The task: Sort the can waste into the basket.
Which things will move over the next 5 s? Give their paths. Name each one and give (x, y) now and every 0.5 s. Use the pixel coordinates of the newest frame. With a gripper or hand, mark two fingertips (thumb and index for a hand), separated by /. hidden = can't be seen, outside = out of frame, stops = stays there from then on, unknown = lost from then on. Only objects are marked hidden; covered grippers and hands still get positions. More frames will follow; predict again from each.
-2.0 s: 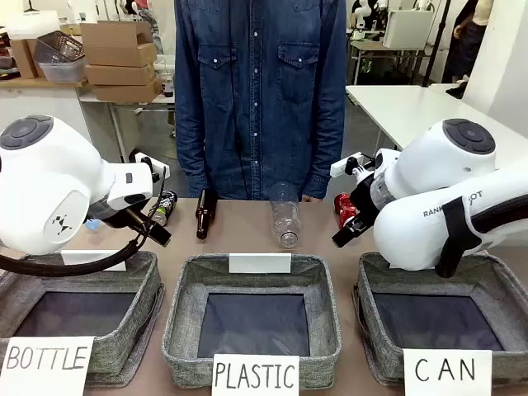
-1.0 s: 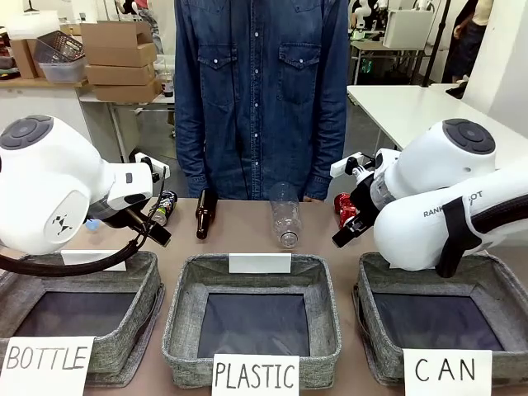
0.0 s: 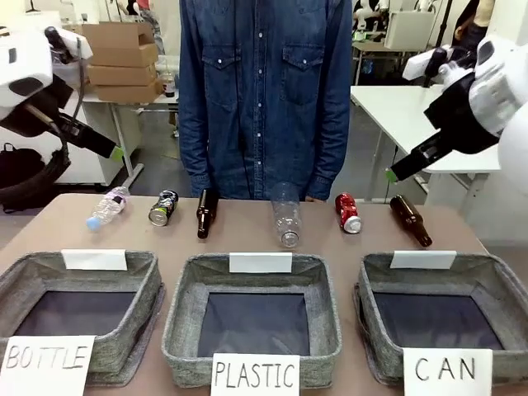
small plastic bottle with blue cap: (107, 209) (107, 209) (107, 209) (107, 209) (107, 210) (107, 210) (130, 195) (226, 126) (239, 87) (238, 149) (231, 234)
hand on the left: outside outside outside outside outside (126, 211)/(97, 212) (148, 192)/(116, 196) (224, 111)/(219, 142) (221, 81)/(236, 96) (224, 133)/(244, 168) (230, 214)/(225, 239)
robot's left gripper: (115, 155)/(81, 136) (144, 178)/(126, 171) (74, 143)/(86, 174) (75, 150)/(83, 183) stops
robot's right gripper: (421, 155)/(387, 176) (420, 160)/(390, 165) (453, 165)/(456, 128) (473, 159)/(478, 115) (462, 169)/(462, 127) (437, 189)/(403, 173) (440, 192)/(405, 178) (408, 196)/(376, 188) (365, 208)/(336, 202) (357, 220)/(329, 215) (343, 220)/(340, 219)

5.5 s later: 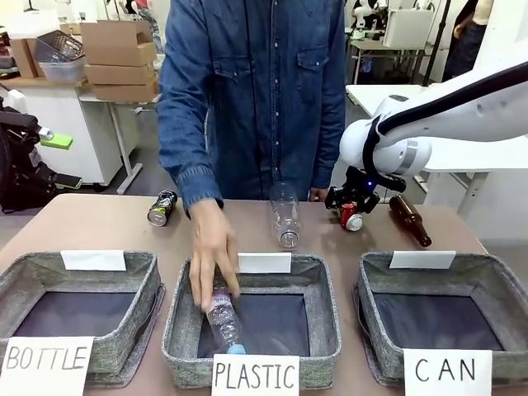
red can: (348, 211) (351, 207) (404, 186) (481, 223) (499, 247) (482, 279) (459, 314) (423, 316) (402, 318) stops
brown glass bottle: (409, 219) (409, 219) (409, 219) (409, 219) (409, 219) (409, 219) (409, 219) (400, 219) (371, 195) (311, 136) (252, 78)
hand on the left: (237, 295)/(205, 310) (232, 176)/(229, 186) (205, 198)/(199, 208) (198, 212)/(190, 221) (198, 213)/(190, 223) outside outside outside (210, 205)/(204, 216) (222, 184)/(218, 196) (234, 163)/(233, 175)
hand on the right: (311, 200)/(316, 210) (300, 210)/(307, 221) (289, 209)/(295, 219) (286, 210)/(292, 221) (288, 210)/(295, 221) (309, 197)/(316, 206) (335, 181)/(341, 187) (366, 203)/(384, 206) (365, 192)/(382, 195) (316, 131)/(314, 139) (266, 70)/(246, 84)
robot's right gripper: (344, 220)/(341, 220) (344, 220)/(344, 220) (383, 204)/(383, 204) (474, 244)/(474, 244) (490, 279)/(490, 279) (504, 278)/(474, 275) (504, 276)/(468, 271) (496, 274)/(459, 264) (477, 219)/(470, 174) (470, 207)/(469, 157) (472, 210)/(470, 160)

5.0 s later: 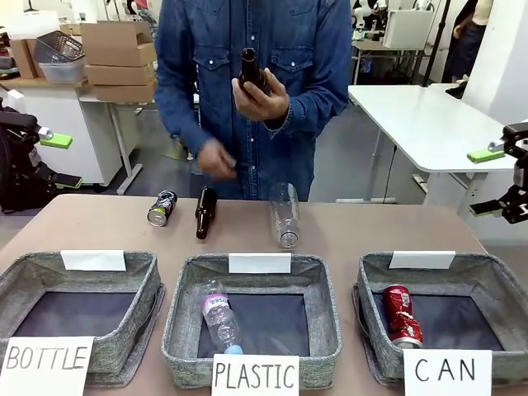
brown glass bottle: (252, 78) (252, 77) (231, 72) (93, 187) (58, 302) (64, 311) stops
hand on the left: (234, 163)/(233, 175) (240, 67)/(261, 99) (243, 61)/(259, 91) (104, 177)/(76, 195) (71, 295)/(26, 301) (99, 271)/(55, 277) (185, 159)/(178, 172) (196, 196)/(187, 206) (203, 206)/(195, 215) (218, 181)/(214, 190) (226, 169)/(221, 182)
hand on the right: (266, 70)/(246, 84) (266, 69)/(240, 87) (282, 107)/(253, 127) (300, 184)/(301, 192) (301, 197)/(307, 201) (299, 199)/(304, 204) (293, 206)/(300, 215) (288, 203)/(294, 213) (286, 203)/(292, 213) (291, 206)/(297, 216) (294, 207)/(301, 217)
robot's left gripper: (72, 146)/(82, 180) (70, 145)/(81, 180) outside outside outside outside outside (105, 179)/(83, 165) (121, 180)/(99, 169) (153, 199)/(124, 195) (165, 201)/(136, 201)

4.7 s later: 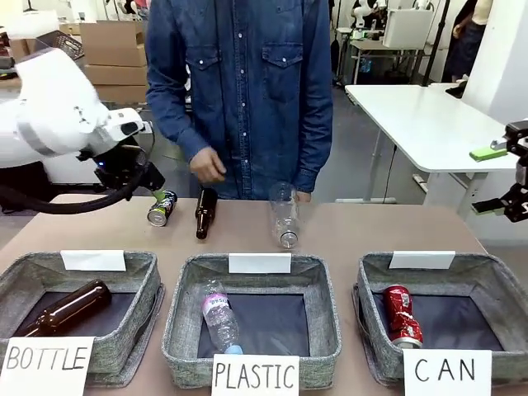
brown glass bottle: (205, 212) (210, 204) (217, 191) (236, 94) (221, 91) (138, 206) (99, 287) (106, 314) stops
hand on the left: (224, 172)/(222, 180) (226, 171)/(216, 186) (229, 175)/(205, 196) (220, 88)/(232, 101) (209, 86)/(217, 99) (142, 189)/(117, 217) (117, 259)/(78, 287) (130, 274)/(99, 293) (154, 252)/(131, 268) (178, 230)/(163, 242) (197, 212)/(188, 222)
hand on the right: (293, 207)/(299, 217) (295, 208)/(302, 218) (297, 209)/(304, 219) (296, 210)/(303, 219) (297, 211)/(304, 221) (298, 209)/(304, 219) (298, 205)/(304, 214) (298, 200)/(304, 207) (293, 201)/(299, 210) (287, 203)/(294, 212) (283, 205)/(290, 215)
robot's left gripper: (161, 200)/(132, 198) (154, 183)/(130, 189) (57, 167)/(49, 188) (55, 156)/(48, 180) outside outside outside outside (0, 145)/outside (126, 169)/(101, 175) (176, 203)/(151, 200)

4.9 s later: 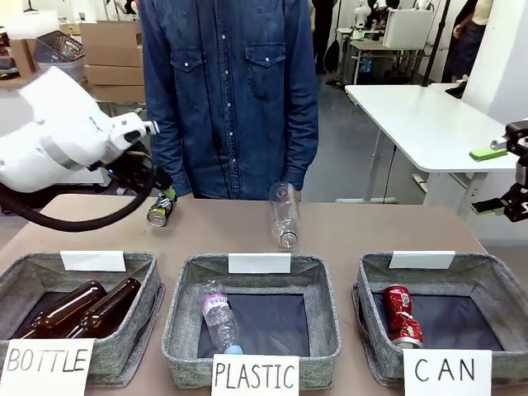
black and yellow can: (163, 208) (163, 208) (162, 208) (162, 209) (161, 209) (154, 202) (108, 181) (53, 163) hidden hidden (224, 280)
large clear plastic bottle: (285, 215) (285, 215) (285, 215) (285, 215) (272, 163) (257, 81) (252, 109) (252, 228) (265, 317) stops
hand on the left: (196, 212)/(188, 222) (198, 212)/(189, 222) (202, 212)/(194, 222) (209, 211)/(200, 223) (211, 211)/(202, 223) (212, 211)/(204, 223) (213, 211)/(204, 223) (211, 210)/(203, 221) (210, 208)/(201, 219) (208, 208)/(200, 219) (204, 211)/(196, 222)
hand on the right: (283, 205)/(290, 215) (284, 206)/(291, 216) (276, 203)/(291, 214) (262, 197)/(290, 208) (271, 150)/(271, 170) (281, 78)/(238, 102) (270, 100)/(243, 130) (253, 205)/(263, 245) (254, 301)/(275, 321) (259, 280)/(279, 295) (278, 210)/(291, 215)
robot's left gripper: (173, 197)/(147, 195) (172, 204)/(148, 202) (171, 206)/(147, 204) (162, 210)/(158, 210) (169, 212)/(157, 210) (164, 212)/(153, 210) (126, 176)/(114, 175) outside outside outside (152, 284)/(170, 259)
robot's right gripper: (474, 208)/(473, 159) (474, 208)/(473, 159) (474, 208)/(473, 159) (474, 208)/(473, 159) (474, 208)/(473, 159) (474, 208)/(473, 159) (474, 208)/(473, 159) (474, 208)/(473, 158) (475, 208)/(473, 158) (476, 207)/(475, 157) outside

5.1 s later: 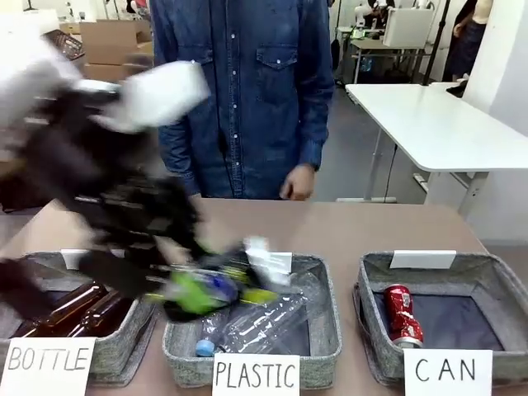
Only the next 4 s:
black and yellow can: (224, 280) (433, 280) (469, 281) (440, 318) (430, 342) stops
hand on the left: (203, 211)/(195, 222) outside outside outside outside outside outside (213, 214)/(205, 225) (213, 214)/(205, 225)
hand on the right: (282, 196)/(293, 199) outside outside outside outside outside outside (298, 212)/(305, 222) (298, 211)/(305, 221)
robot's left gripper: (214, 302)/(229, 273) (457, 282)/(455, 254) (446, 302)/(445, 279) (450, 302)/(448, 260) (450, 303)/(447, 255) (427, 280)/(425, 234) (273, 198)/(272, 178) (110, 148)/(118, 164) (87, 122)/(95, 160)
robot's right gripper: outside outside outside outside outside outside outside (453, 187)/(441, 148) (412, 142)/(413, 82)

